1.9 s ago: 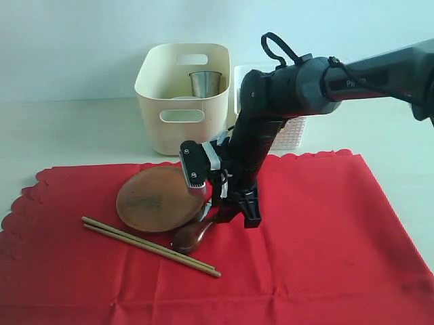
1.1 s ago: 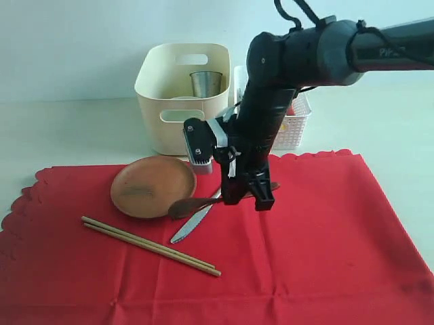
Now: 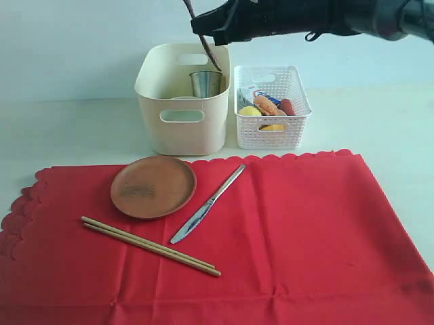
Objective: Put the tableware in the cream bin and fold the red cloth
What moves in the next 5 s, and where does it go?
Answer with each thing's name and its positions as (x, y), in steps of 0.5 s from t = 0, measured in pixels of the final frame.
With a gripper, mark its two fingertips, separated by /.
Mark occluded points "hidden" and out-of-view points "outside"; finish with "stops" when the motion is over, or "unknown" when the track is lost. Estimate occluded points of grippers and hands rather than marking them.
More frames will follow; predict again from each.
dark wooden spoon: (199, 32) (187, 79) (174, 103) (180, 109) stops
robot's right gripper: (191, 26)/(194, 24) (191, 80)/(196, 75) (189, 53)/(200, 47) (210, 64)/(222, 62) (207, 85)/(218, 84) (186, 123)/(199, 118) (188, 158)/(205, 154) (183, 169)/(200, 171) (183, 159)/(201, 160) (183, 125)/(200, 125) (185, 180)/(203, 181)

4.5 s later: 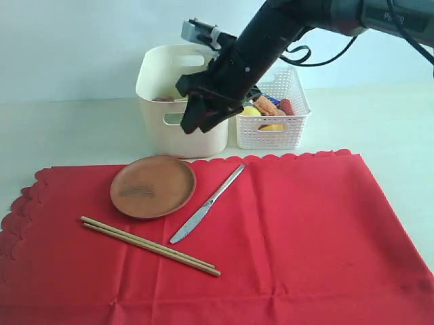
dark wooden spoon: (182, 110) (182, 110) (182, 110) (182, 110) (182, 110) (182, 110) (182, 110) (182, 110) hidden (178, 102) (178, 102)
brown round plate: (153, 187) (147, 190) (141, 193) (136, 196) (141, 186) (145, 97) (183, 29) (192, 60) (181, 88) (184, 102) (184, 105)
robot's right gripper: (183, 125)/(200, 125) (185, 180)/(203, 181) (171, 191)/(191, 197) (176, 196)/(180, 198) (178, 168)/(182, 169) (178, 72)/(182, 74) (230, 2)/(234, 4) (226, 54)/(230, 55) (210, 71)/(215, 72) (210, 53)/(231, 54) (242, 40)/(257, 39)

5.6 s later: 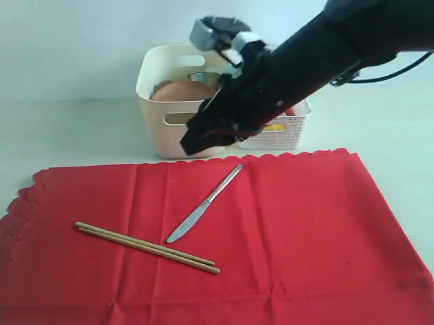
wooden chopstick: (145, 244) (145, 244) (145, 244) (145, 244) (146, 246) (138, 216) (152, 116) (193, 32) (192, 44) (204, 70) (218, 96)
wooden chopstick: (149, 250) (149, 250) (149, 250) (149, 250) (149, 251) (141, 221) (154, 122) (194, 38) (194, 48) (208, 69) (224, 88)
robot's right gripper: (187, 142)/(200, 137) (147, 252)/(159, 234) (138, 254)/(149, 233) (140, 263)/(152, 243) (145, 262)/(156, 243) (150, 246)/(154, 237) (148, 111)/(155, 104) (189, 9)/(195, 7) (186, 39)/(191, 37) (198, 78)/(209, 73) (207, 31)/(221, 31)

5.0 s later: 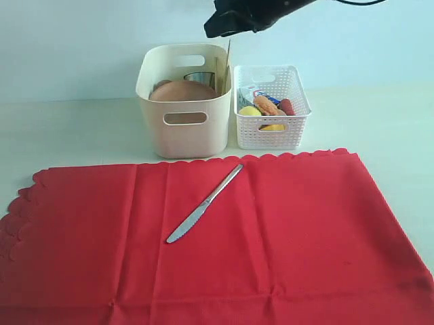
robot's right gripper: (207, 31)/(221, 31) (232, 54)/(232, 54) (262, 104)/(262, 104) (267, 127)/(267, 127) (247, 159)/(247, 159) (262, 195)/(262, 195) (242, 182)/(242, 182) (219, 187)/(217, 181) (229, 199)/(224, 187) (225, 201)/(216, 184) (221, 201)/(212, 186)

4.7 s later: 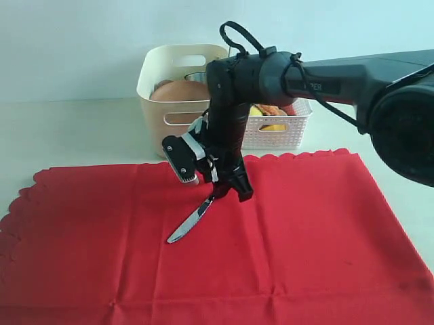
steel table knife: (204, 204) (204, 200) (185, 182) (156, 117) (172, 42) (204, 3) (212, 11) (205, 38) (195, 69) (183, 96) (172, 110)
robot's right gripper: (220, 197)/(210, 181) (220, 199)/(216, 194) (211, 199)/(209, 194) (163, 142)/(164, 136) (178, 46)/(181, 43) outside outside (208, 52)/(211, 51) (201, 83)/(207, 78) (207, 66)/(217, 61) (263, 48)/(263, 48)

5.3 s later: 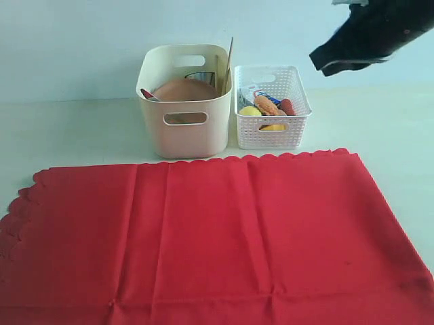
robot's left gripper: outside outside outside outside outside outside outside outside outside/(29, 256) outside/(35, 253) outside/(41, 257)
robot's right gripper: (323, 70)/(323, 70) (407, 94)/(407, 94) outside outside outside outside outside outside outside outside (433, 146)/(433, 146)

